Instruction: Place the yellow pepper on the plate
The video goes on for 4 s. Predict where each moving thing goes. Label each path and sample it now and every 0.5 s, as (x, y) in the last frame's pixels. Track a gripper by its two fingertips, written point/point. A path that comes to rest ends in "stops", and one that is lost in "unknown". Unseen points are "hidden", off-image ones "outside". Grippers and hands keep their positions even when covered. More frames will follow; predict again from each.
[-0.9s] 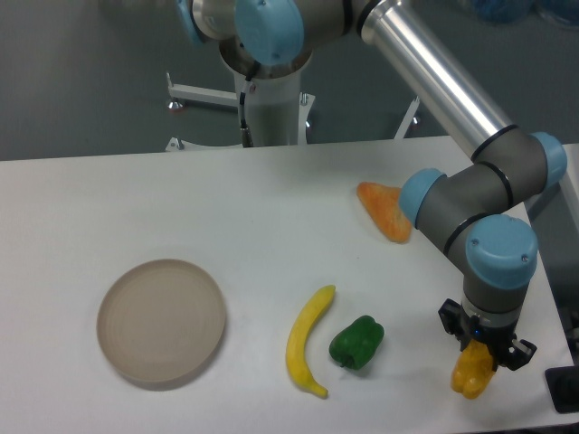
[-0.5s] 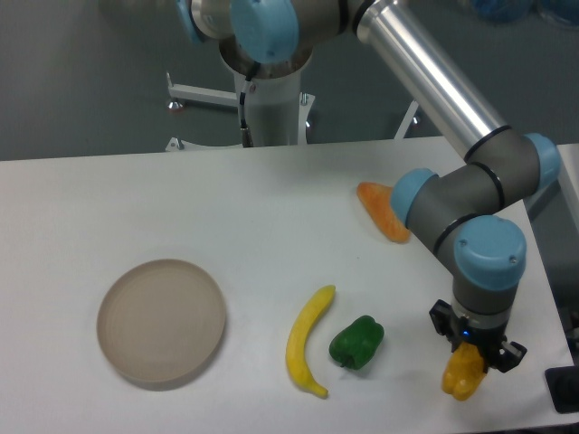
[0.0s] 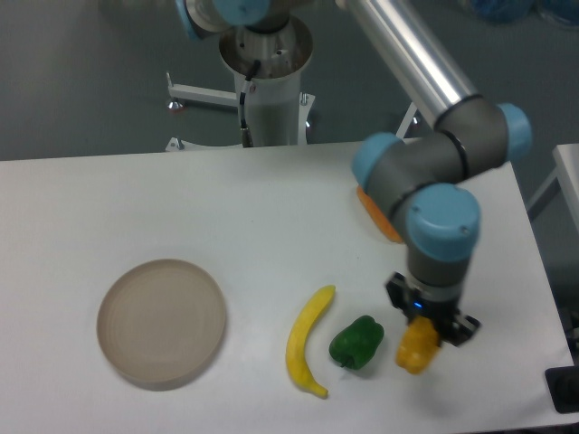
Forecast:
yellow pepper: (418, 345) (301, 317) (221, 312) (173, 311) (163, 311) stops
gripper: (443, 339)/(422, 326) (320, 307)/(300, 297) (220, 296)/(201, 287) (182, 303)/(164, 295) (175, 302)/(156, 293) (182, 306)/(149, 289) (188, 303)/(146, 282) (279, 301)/(236, 276) (353, 295)/(310, 265)

